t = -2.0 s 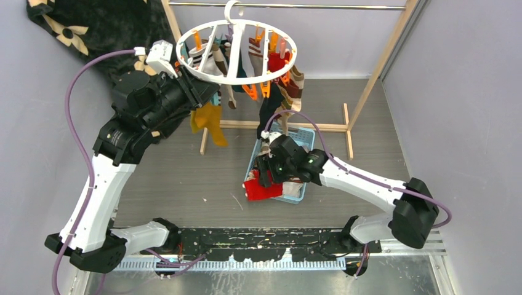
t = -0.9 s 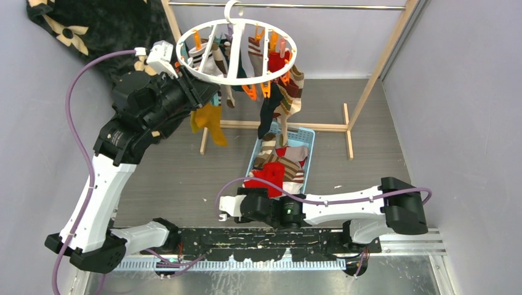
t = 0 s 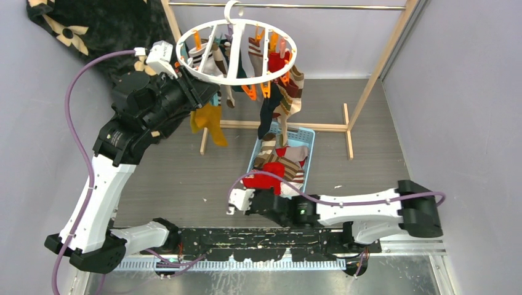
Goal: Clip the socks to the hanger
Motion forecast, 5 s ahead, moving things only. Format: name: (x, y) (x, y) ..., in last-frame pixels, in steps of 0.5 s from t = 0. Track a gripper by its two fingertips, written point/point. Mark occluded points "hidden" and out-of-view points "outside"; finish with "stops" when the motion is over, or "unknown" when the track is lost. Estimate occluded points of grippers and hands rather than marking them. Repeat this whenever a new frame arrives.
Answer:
red sock with white trim: (264, 178) (259, 157) (226, 136) (223, 127) (220, 128) (219, 129) (219, 129) (219, 130) (218, 130) stops
robot's right gripper: (250, 188)/(250, 188) (253, 143)/(253, 143) (226, 118)/(226, 118) (218, 111)/(218, 111) (214, 112)/(214, 112) (213, 112)/(213, 112) (214, 113)/(214, 113) (213, 113)/(213, 113) (214, 112)/(214, 112) (213, 112)/(213, 112) (211, 106)/(211, 106)

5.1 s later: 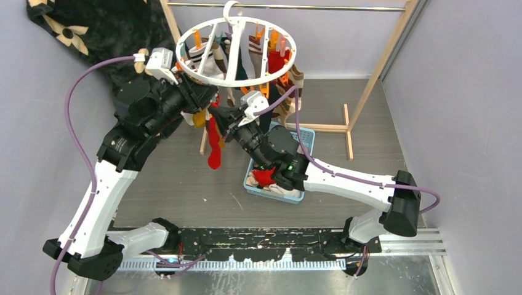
red sock with white trim: (214, 132) (225, 126) (236, 121) (233, 121) (236, 120) (233, 121) (236, 120) (235, 121) (241, 119) (218, 121) (218, 115)
robot's left gripper: (209, 86)/(215, 86) (203, 86)/(215, 86) (194, 93)/(210, 93) (211, 118)/(220, 120) (215, 122)/(223, 124) (213, 120)/(221, 123) (209, 114)/(217, 116) (209, 111)/(217, 112) (209, 109)/(217, 110) (211, 97)/(220, 98) (225, 89)/(236, 91)
robot's right gripper: (210, 106)/(211, 106) (203, 113)/(220, 102) (243, 112)/(262, 101) (263, 102)/(277, 98) (256, 97)/(265, 92) (258, 93)/(261, 91) (257, 94)/(261, 91) (257, 95)/(261, 92) (259, 94)/(261, 93) (242, 94)/(245, 93) (235, 94)/(238, 92)

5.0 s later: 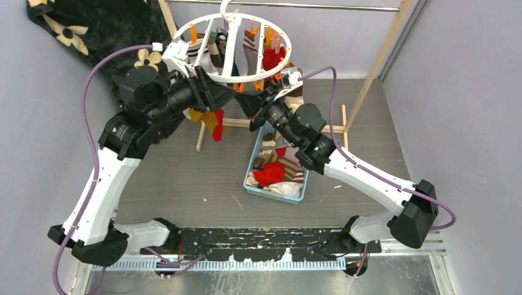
red sock with white trim: (218, 115) (220, 117) (222, 112) (219, 110) (219, 108) (212, 106) stops
robot's left gripper: (225, 89)/(236, 91) (236, 90)/(248, 92) (234, 86)/(246, 87) (237, 83)/(249, 83) (236, 81)/(246, 81) (237, 81)/(241, 81) (235, 82)/(239, 82) stops
robot's right gripper: (235, 94)/(238, 92) (238, 93)/(241, 92) (238, 93)/(241, 92) (237, 92)/(240, 91) (234, 94)/(237, 93) (230, 103)/(242, 98) (266, 128)/(283, 121) (269, 175)/(283, 171) (271, 183)/(280, 182) (271, 169)/(273, 169) (261, 174)/(273, 173)

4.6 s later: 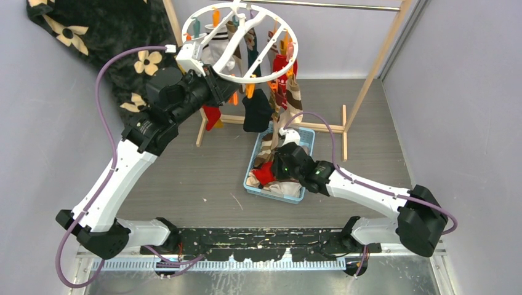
red sock with beige cuff: (264, 174) (263, 174) (262, 174) (261, 173) (259, 173) (260, 176) (265, 179) (273, 183) stops
robot's right gripper: (271, 169)/(273, 168) (263, 176)/(269, 175) (267, 156)/(267, 156) (276, 162)/(276, 162) (262, 173)/(262, 173) (257, 172)/(258, 171) (268, 185)/(271, 184) (272, 192)/(282, 180) (254, 183)/(260, 171) (247, 185)/(252, 175) (245, 183)/(249, 174)

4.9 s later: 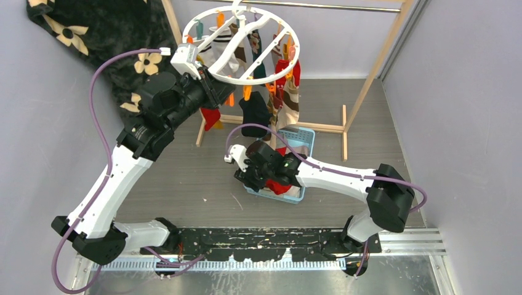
robot's right gripper: (246, 185)/(250, 175) (246, 184)/(251, 175) (249, 182)/(252, 177) (253, 174)/(253, 174) (245, 178)/(245, 178) (241, 195)/(247, 184) (244, 200)/(251, 184) (246, 195)/(252, 177) (244, 197)/(248, 179) (242, 190)/(245, 178) (239, 187)/(242, 178)

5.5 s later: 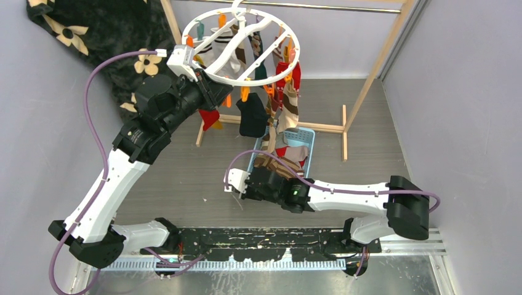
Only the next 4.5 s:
red sock with beige cuff: hidden hidden hidden hidden (246, 162) (238, 143) (230, 136) (231, 134) (230, 133) (226, 130)
robot's right gripper: (243, 185)/(243, 183) (244, 190)/(246, 182) (243, 193)/(245, 183) (241, 178)/(241, 178) (241, 149)/(241, 149) (237, 126)/(237, 126) (231, 115)/(231, 115) (229, 113)/(229, 113) (226, 111)/(226, 111) (224, 110)/(224, 110)

